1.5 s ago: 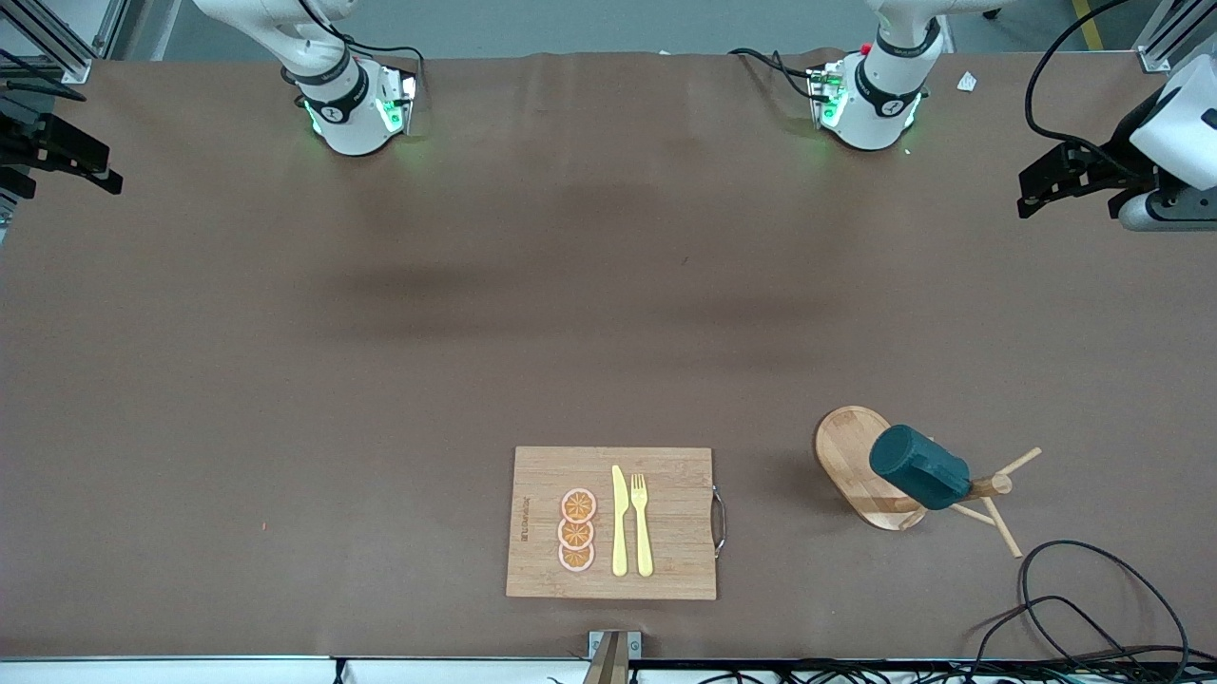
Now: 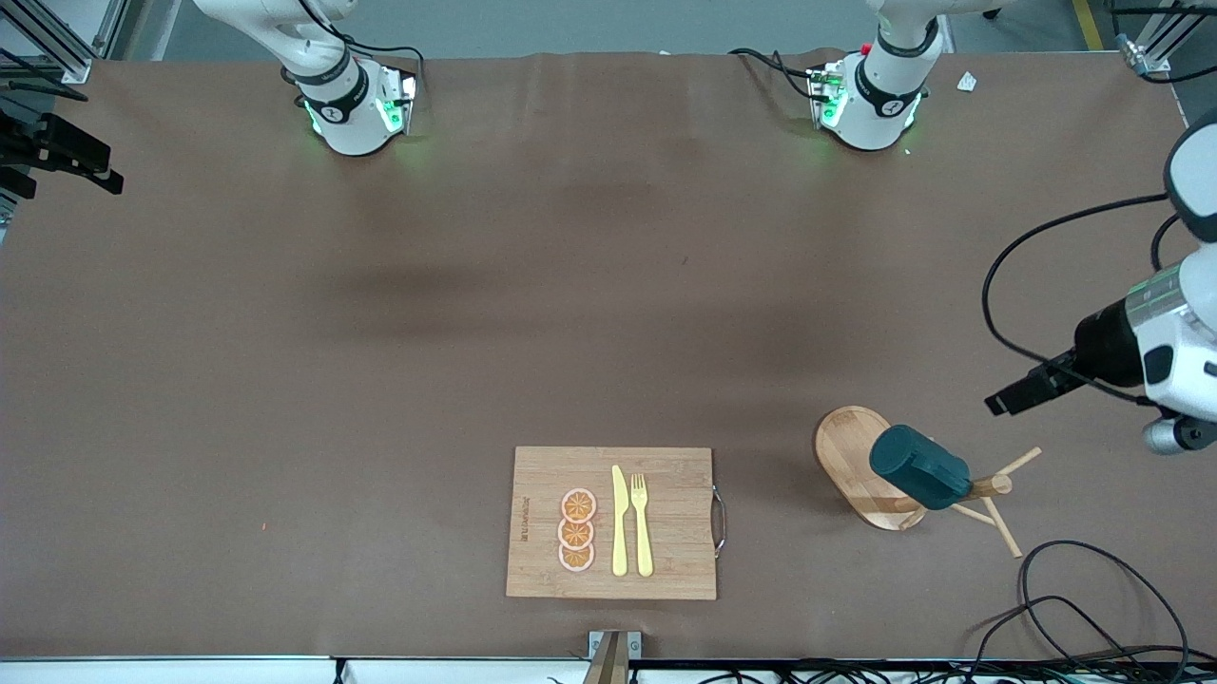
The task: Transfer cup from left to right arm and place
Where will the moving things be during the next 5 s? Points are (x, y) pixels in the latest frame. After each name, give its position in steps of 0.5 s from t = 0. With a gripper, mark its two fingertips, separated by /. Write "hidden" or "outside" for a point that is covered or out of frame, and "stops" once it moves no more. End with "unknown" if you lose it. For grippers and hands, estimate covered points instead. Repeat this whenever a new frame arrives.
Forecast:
robot's left gripper: (993, 406)/(1046, 377) (958, 474)/(987, 425) (944, 495)/(971, 447) (943, 497)/(969, 449) (945, 498)/(969, 451) (939, 497)/(962, 453) (940, 493)/(957, 460) (944, 489)/(955, 467) (947, 486)/(954, 473) stops

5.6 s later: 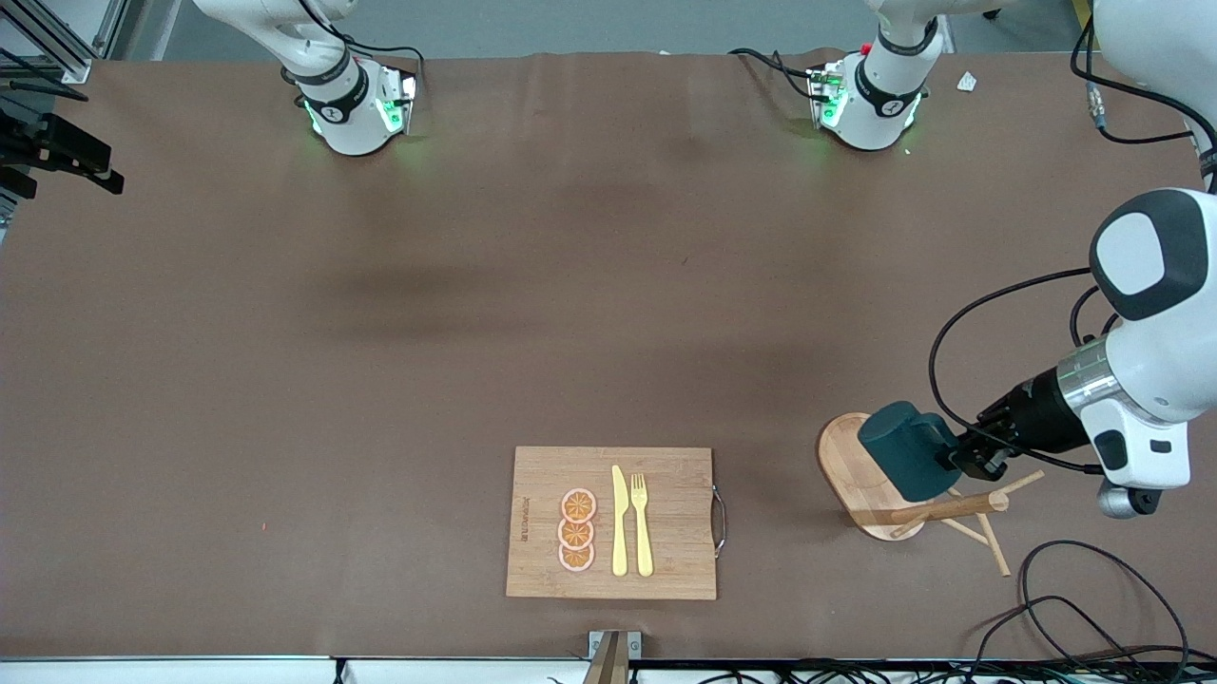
dark teal cup: (909, 450) (822, 415) (693, 376) (614, 376) (546, 372) (508, 357) (511, 355) (518, 355) (517, 348) stops
robot's left gripper: (942, 463)/(948, 452) (862, 431)/(870, 421) (702, 384)/(715, 378) (593, 372)/(607, 371) (535, 354)/(549, 354) (502, 336)/(514, 337) (509, 330)/(521, 331) (513, 331)/(524, 331) (514, 319)/(549, 319) (510, 301)/(557, 295) (535, 241)/(579, 222)
robot's right gripper: (37, 191)/(119, 186) (37, 191)/(119, 186) (37, 191)/(119, 186) (38, 191)/(120, 186) (37, 192)/(118, 188) (64, 224)/(140, 221) (93, 273)/(163, 271) (93, 296)/(164, 296) (168, 325)/(232, 327) (218, 336)/(277, 340) (268, 339)/(325, 346)

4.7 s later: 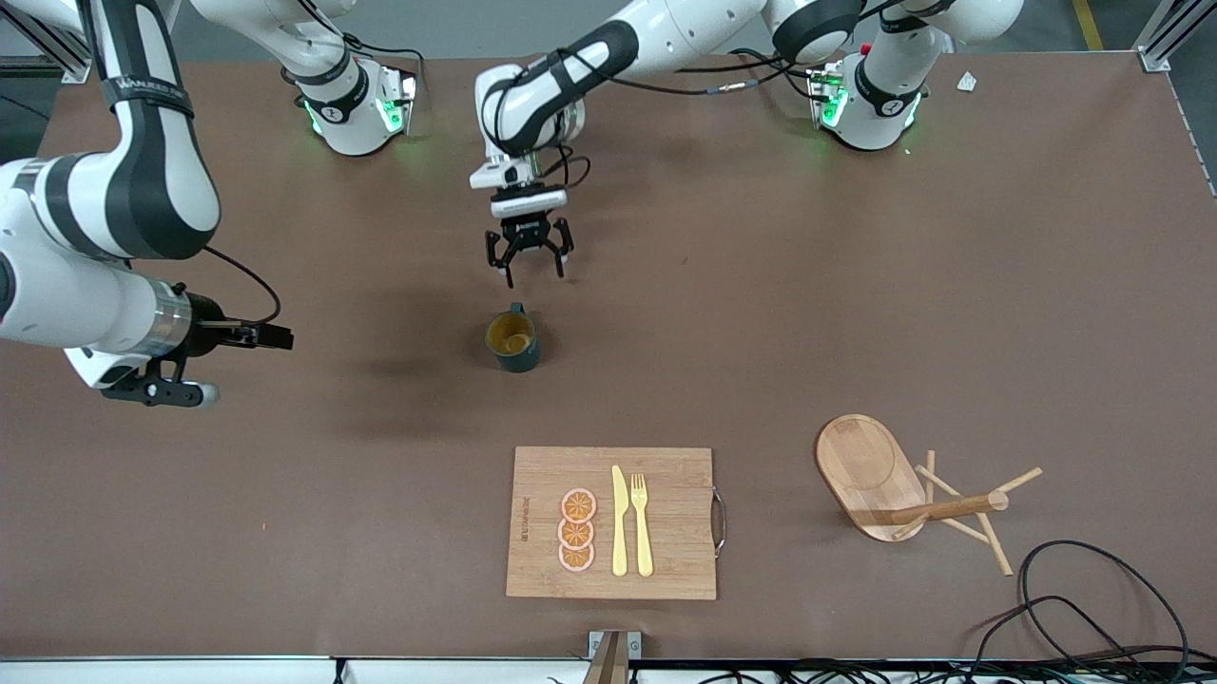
dark teal cup: (512, 340) (512, 340) (512, 340) (512, 340) (512, 340) (512, 340) (510, 339) (506, 338) (487, 338) (388, 347) (285, 351)
robot's left gripper: (513, 286)/(559, 276) (547, 234)/(590, 213) (610, 237)/(657, 204) (701, 278)/(754, 239) (769, 312)/(826, 272) (875, 334)/(938, 297) (935, 325)/(1007, 294) (1016, 281)/(1092, 255) (1029, 272)/(1112, 258) (1042, 256)/(1115, 242) (988, 237)/(1067, 229)
robot's right gripper: (229, 337)/(288, 342) (284, 339)/(341, 346) (325, 339)/(379, 345) (377, 335)/(430, 341) (433, 325)/(484, 333) (455, 330)/(504, 337) (474, 331)/(508, 336) (490, 335)/(492, 336) (462, 342)/(465, 341) (366, 362)/(368, 360) (264, 372)/(265, 370)

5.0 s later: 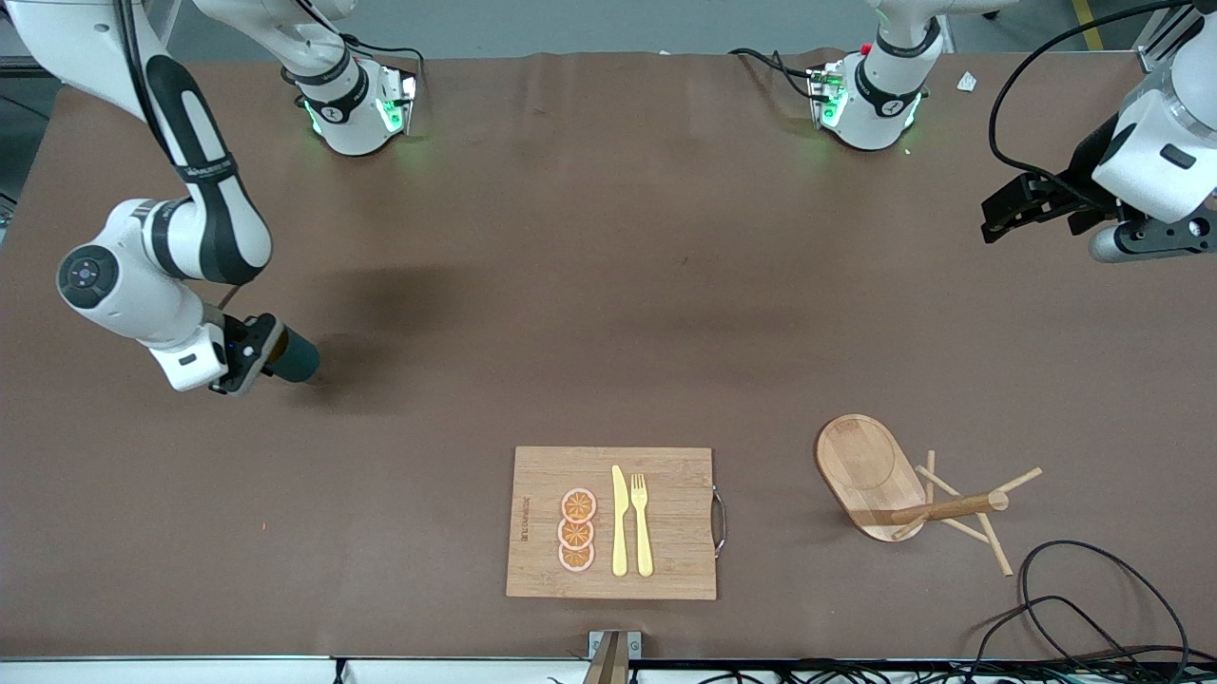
robot's left gripper: (988, 237)/(1067, 229) (995, 227)/(1073, 219) (1006, 217)/(1088, 213) (1009, 216)/(1091, 212) (1011, 216)/(1093, 211) stops
robot's right gripper: (264, 372)/(265, 370) (252, 367)/(253, 365) (266, 365)/(267, 363) (269, 364)/(270, 362) (270, 363)/(272, 359) (257, 371)/(272, 332) (215, 357)/(245, 309) (149, 337)/(204, 301) (95, 300)/(163, 288) (55, 278)/(129, 275) (48, 257)/(124, 257)

